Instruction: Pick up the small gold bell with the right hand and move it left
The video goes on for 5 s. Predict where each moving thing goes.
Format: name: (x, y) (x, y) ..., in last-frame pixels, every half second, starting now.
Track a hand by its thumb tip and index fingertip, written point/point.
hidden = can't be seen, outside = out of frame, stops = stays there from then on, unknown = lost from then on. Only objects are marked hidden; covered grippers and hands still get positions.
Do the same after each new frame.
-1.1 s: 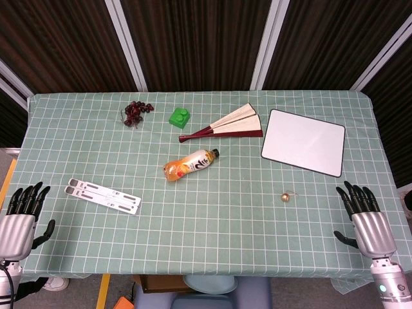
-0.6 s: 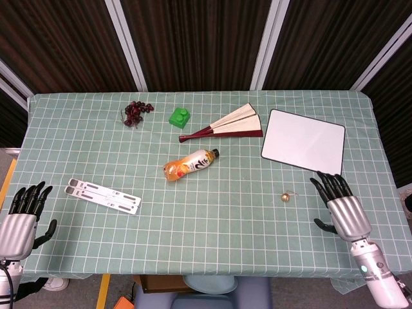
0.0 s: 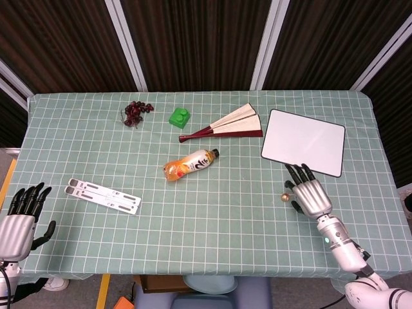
small gold bell: (286, 197) (286, 197) (286, 197) (286, 197) (286, 197) (286, 197) (285, 197) (281, 192) (272, 187) (269, 198) (265, 200)
right hand: (292, 202)/(286, 185) (289, 200)/(286, 190) (288, 199)/(286, 191) (287, 198)/(286, 193) (287, 197)/(286, 194) (287, 196)/(286, 194) (286, 195)/(286, 193) (282, 191)/(281, 188) (272, 186)/(271, 183) (270, 196)/(268, 193) (266, 198)/(264, 195)

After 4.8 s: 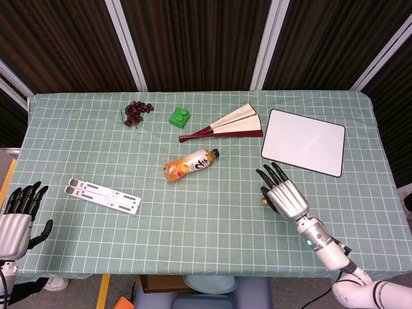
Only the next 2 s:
right hand: (267, 198)/(265, 196) (264, 198)/(262, 195) (261, 201)/(259, 198) (262, 205)/(250, 187) (289, 209)/(280, 178)

